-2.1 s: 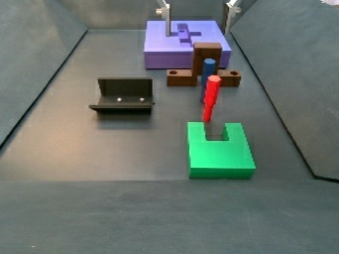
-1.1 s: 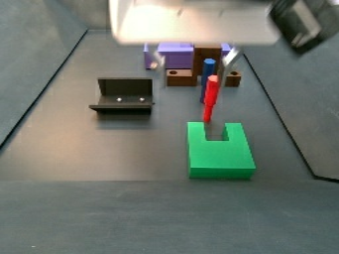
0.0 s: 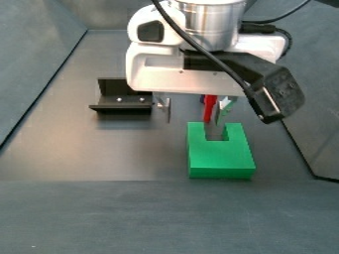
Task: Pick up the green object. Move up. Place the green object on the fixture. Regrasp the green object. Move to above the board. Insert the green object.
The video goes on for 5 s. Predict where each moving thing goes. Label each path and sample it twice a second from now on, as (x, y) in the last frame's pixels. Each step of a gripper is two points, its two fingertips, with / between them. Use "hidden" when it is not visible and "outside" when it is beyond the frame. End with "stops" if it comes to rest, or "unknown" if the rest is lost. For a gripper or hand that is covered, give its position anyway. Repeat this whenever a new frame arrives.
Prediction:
green U-shaped block: (219, 151) (219, 151) (218, 151) (215, 150) (214, 146) (215, 144) (217, 132) (208, 116) (187, 101) (171, 79) (154, 67)
gripper: (167, 118)/(213, 122) (169, 128)/(213, 132) (169, 133)/(212, 137) (181, 131)/(200, 134) (179, 129)/(198, 131) (181, 129)/(200, 131) (183, 111)/(204, 114) (172, 97)/(194, 99) (153, 78)/(176, 81) (139, 60)/(162, 63) (126, 45)/(148, 48)

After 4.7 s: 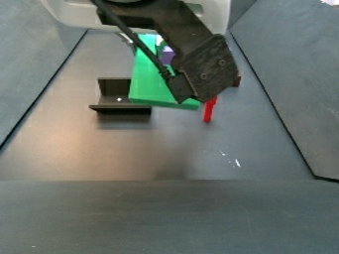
green U-shaped block: (166, 73) (147, 64) (136, 62) (127, 62) (125, 73) (122, 82) stops
gripper: (135, 50)/(157, 53) (118, 41)/(140, 44) (100, 32)/(121, 35) (98, 41)/(117, 44) (98, 53)/(116, 54) (95, 67)/(112, 68) (79, 58)/(119, 59) (70, 47)/(111, 46) (68, 46)/(108, 46) (65, 46)/(107, 48) (72, 46)/(113, 49)

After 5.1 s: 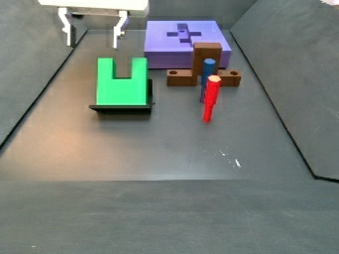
green U-shaped block: (122, 82) (122, 82) (122, 82) (122, 82) (118, 82) (116, 81) (115, 79) (112, 78) hidden hidden hidden
gripper: (71, 46)/(113, 48) (76, 56)/(116, 58) (82, 71)/(121, 72) (81, 77)/(120, 78) (91, 77)/(109, 78) (90, 77)/(107, 78) (90, 76)/(108, 77) (85, 70)/(103, 71) outside/(86, 1) outside outside

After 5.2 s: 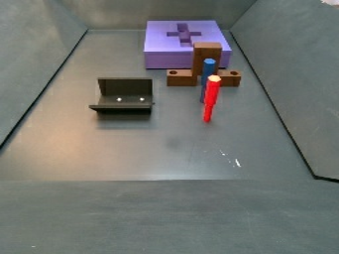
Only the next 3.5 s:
green U-shaped block: hidden hidden hidden hidden (181, 4) (181, 14) (184, 16) (187, 17)
gripper: outside outside outside outside outside (159, 7)/(172, 9) (163, 9)/(176, 10) (167, 12)/(179, 13)

